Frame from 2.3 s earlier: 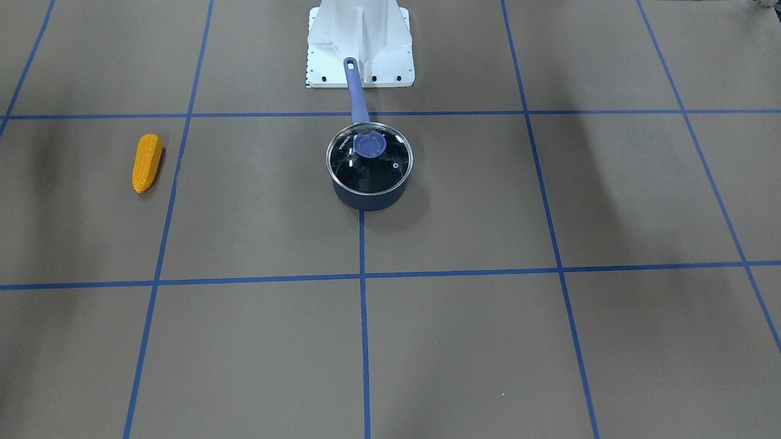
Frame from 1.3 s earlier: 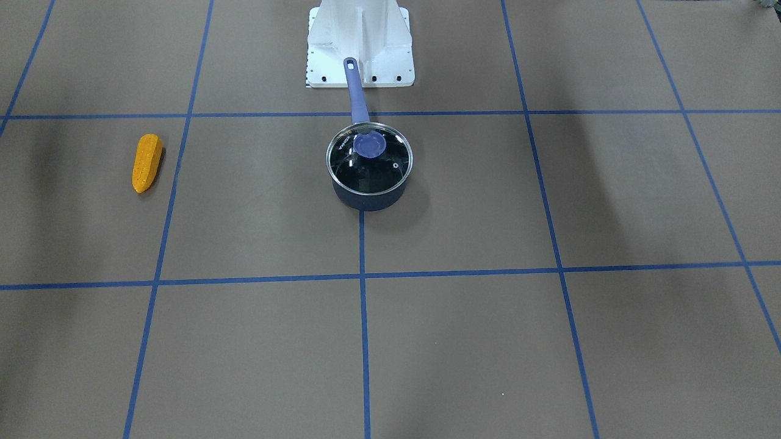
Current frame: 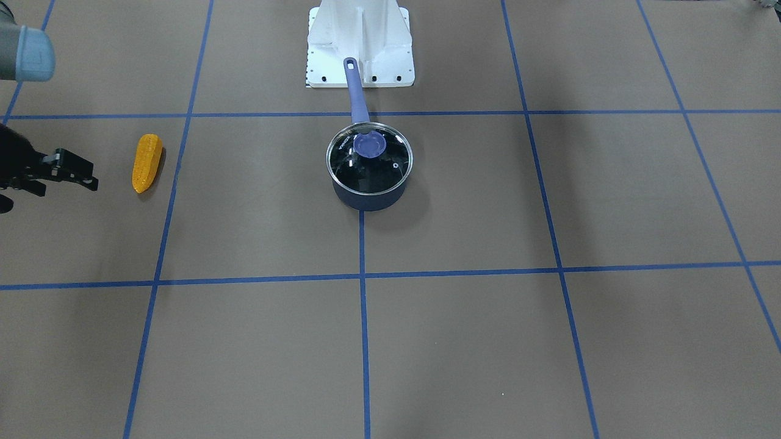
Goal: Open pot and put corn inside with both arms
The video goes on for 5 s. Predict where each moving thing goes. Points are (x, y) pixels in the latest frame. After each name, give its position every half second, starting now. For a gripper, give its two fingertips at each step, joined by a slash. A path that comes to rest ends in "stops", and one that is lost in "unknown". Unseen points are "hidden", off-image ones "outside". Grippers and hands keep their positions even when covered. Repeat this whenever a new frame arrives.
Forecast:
robot's left gripper: outside outside outside/(746, 122) (729, 137)/(682, 122) (674, 140)/(626, 126) (639, 142)/(589, 130) (635, 140)/(585, 129) (634, 140)/(584, 130) (630, 140)/(580, 130) (624, 140)/(574, 129) (588, 139)/(538, 130)
robot's right gripper: (96, 186)/(47, 191) (144, 183)/(97, 185) (160, 181)/(115, 181) (163, 180)/(118, 180) (155, 178)/(111, 178) (157, 175)/(115, 175) (161, 172)/(120, 172) (168, 171)/(130, 172) (164, 174)/(139, 175) (164, 174)/(146, 175) (158, 177)/(140, 178)

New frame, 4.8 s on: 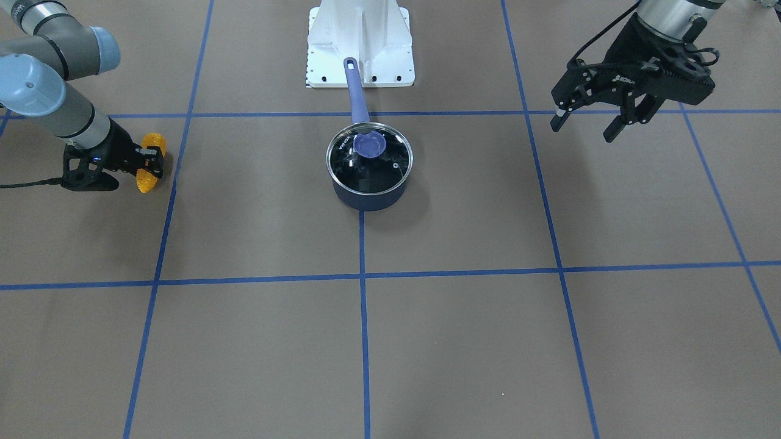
yellow corn cob: (150, 163) (151, 172) (151, 181) (151, 189) (156, 191) (160, 191) (163, 191) (166, 191) (169, 191) (171, 191) (182, 190)
glass lid with blue knob: (369, 157) (369, 157) (369, 157) (369, 157) (369, 157) (369, 157) (369, 157) (369, 157) (370, 157) (371, 157) (395, 152)
robot's left gripper: (605, 139)/(556, 129) (540, 134)/(490, 126) (473, 121)/(425, 114) (433, 122)/(386, 115) (404, 130)/(358, 125) (394, 144)/(348, 141) (393, 150)/(349, 147) (391, 156)/(347, 153) (387, 158)/(353, 156) (386, 158)/(356, 156) (383, 152)/(352, 149)
robot's right gripper: (162, 175)/(144, 175) (156, 185)/(138, 185) (152, 198)/(134, 199) (160, 204)/(141, 205) (166, 206)/(146, 207) (169, 205)/(149, 206) (174, 205)/(154, 206) (177, 205)/(157, 207) stops

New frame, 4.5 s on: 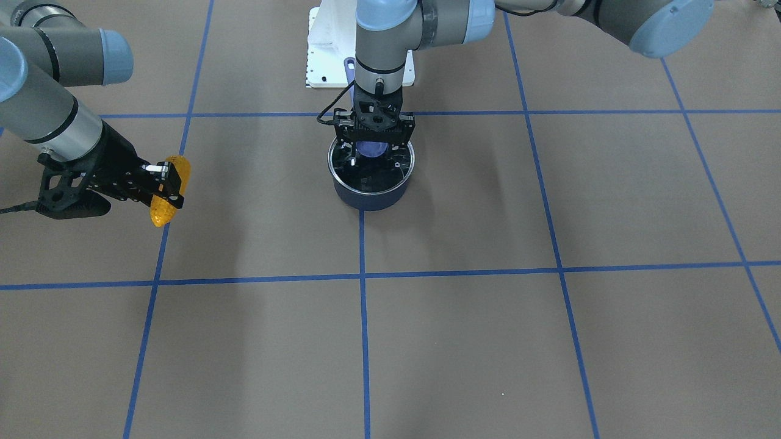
yellow corn cob: (171, 191) (183, 190) (194, 188) (238, 177) (293, 163) (341, 152) (356, 154) (370, 158) (381, 165) stops
glass lid with blue knob: (371, 157) (397, 152) (423, 147) (477, 153) (543, 165) (599, 174) (610, 169) (619, 168) (619, 177) (616, 188) (616, 191)
robot's left gripper: (386, 158)/(355, 156) (383, 151)/(352, 149) (425, 142)/(394, 137) (497, 161)/(466, 153) (571, 176)/(540, 167) (619, 176)/(589, 166) (634, 170)/(604, 160) (637, 169)/(608, 159) (638, 177)/(609, 168) (634, 191)/(606, 182) (634, 194)/(606, 185)
robot's right gripper: (181, 205)/(161, 207) (183, 205)/(163, 207) (201, 204)/(181, 206) (245, 196)/(225, 198) (304, 180)/(284, 181) (354, 163)/(335, 165) (370, 166)/(351, 168) (379, 167)/(359, 169) (390, 159)/(345, 164) (382, 161)/(336, 166) (381, 160)/(334, 165)

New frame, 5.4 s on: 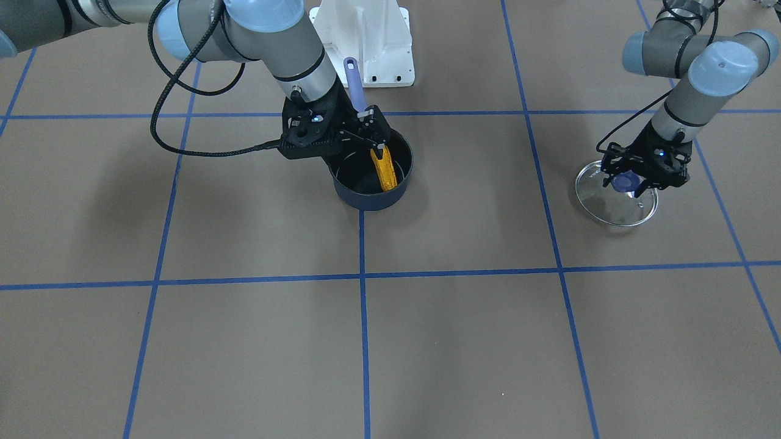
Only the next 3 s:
robot's left gripper: (634, 195)/(606, 186) (637, 196)/(605, 185) (659, 193)/(617, 180) (731, 186)/(686, 169) outside/(743, 162) outside outside
robot's right gripper: (379, 159)/(333, 164) (378, 159)/(331, 164) (365, 164)/(317, 169) (286, 198)/(236, 206) (167, 223)/(113, 236) (22, 228)/outside outside

